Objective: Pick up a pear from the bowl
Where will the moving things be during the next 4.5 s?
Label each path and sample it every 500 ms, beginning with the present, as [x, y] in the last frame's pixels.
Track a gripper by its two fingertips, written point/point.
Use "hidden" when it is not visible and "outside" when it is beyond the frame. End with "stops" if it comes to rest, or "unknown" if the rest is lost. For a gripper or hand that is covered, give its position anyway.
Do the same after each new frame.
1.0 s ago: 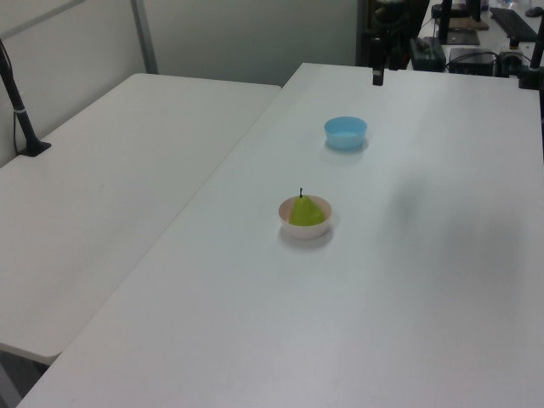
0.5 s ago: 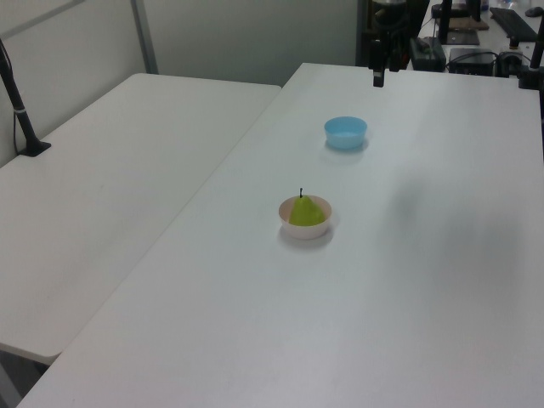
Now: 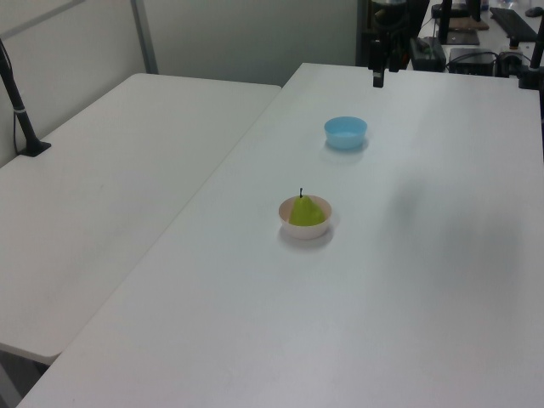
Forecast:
green pear: [306, 213] [306, 213] [306, 213] [306, 213] [305, 212] [302, 208] [312, 143] [335, 112] [334, 142] [332, 158]
gripper: [393, 73]/[379, 88] [377, 94]/[366, 110] [338, 145]/[330, 166] [312, 189]/[303, 212] [310, 202]/[303, 222] [305, 200]/[300, 215] [313, 134]/[306, 146] [341, 97]/[333, 107] [336, 137]/[329, 148] [336, 144]/[328, 160]

